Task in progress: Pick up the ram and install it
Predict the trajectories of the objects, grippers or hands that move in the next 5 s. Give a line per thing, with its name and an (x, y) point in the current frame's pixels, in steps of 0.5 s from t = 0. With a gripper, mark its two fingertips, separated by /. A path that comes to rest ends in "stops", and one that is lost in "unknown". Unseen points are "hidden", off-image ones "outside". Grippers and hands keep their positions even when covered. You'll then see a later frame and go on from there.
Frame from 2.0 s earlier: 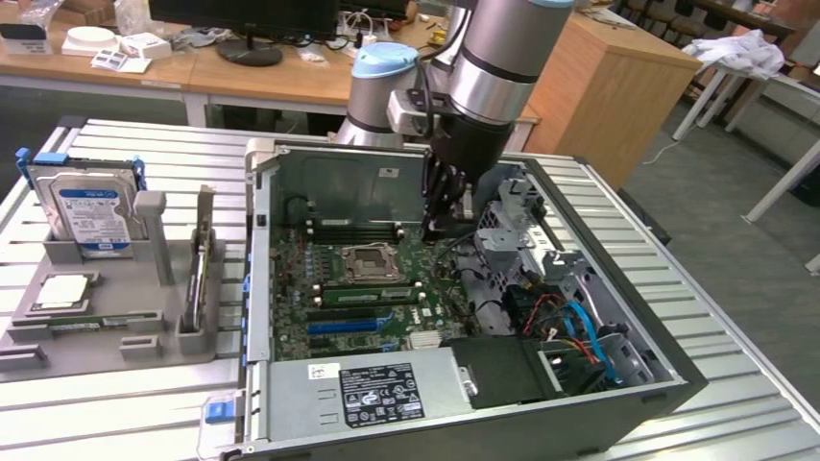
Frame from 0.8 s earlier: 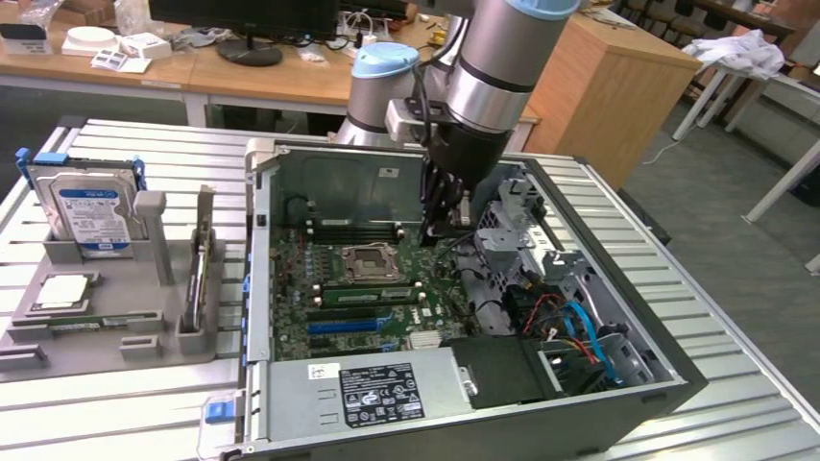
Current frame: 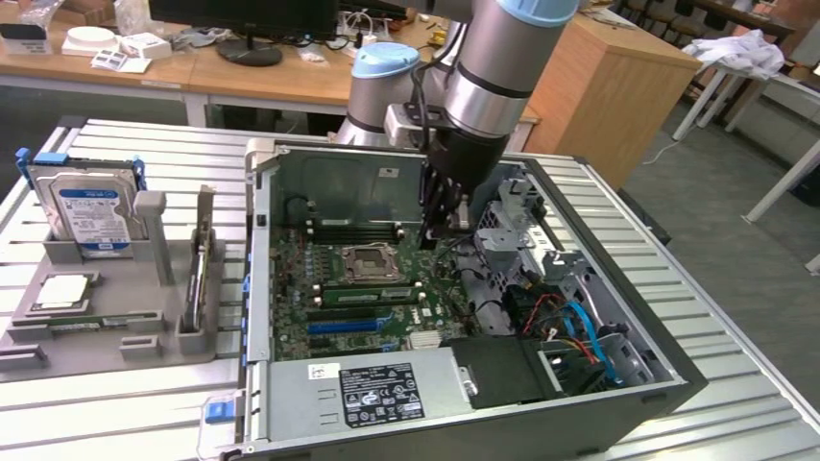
gripper: (423, 246)/(423, 247) (423, 249)/(423, 249) (422, 251)/(422, 251) (421, 252)/(422, 252) (421, 253)/(421, 253) (421, 255)/(421, 255) (420, 257)/(420, 258) (417, 265)/(417, 265) (417, 267)/(417, 268) stops

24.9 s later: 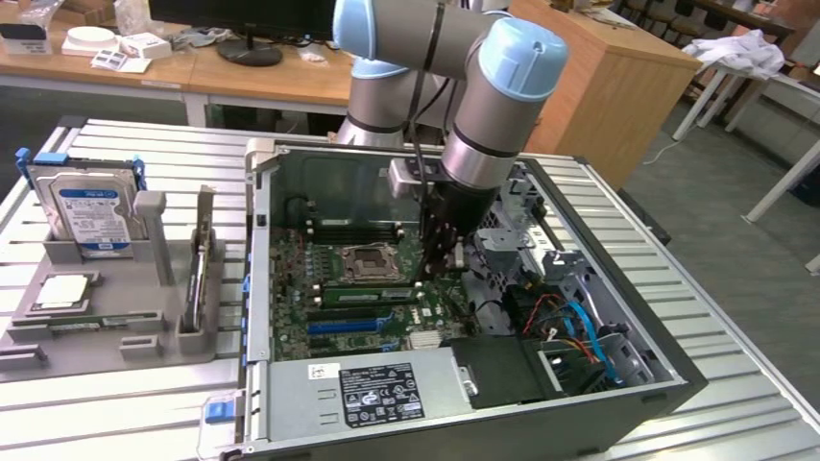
gripper: (423, 278)/(423, 278) (423, 278)/(423, 278) (418, 278)/(418, 278) (409, 278)/(409, 278) (399, 278)/(399, 278) (389, 278)/(389, 278) (380, 278)/(380, 279) (372, 278)/(372, 279) (365, 278)/(365, 279) stops

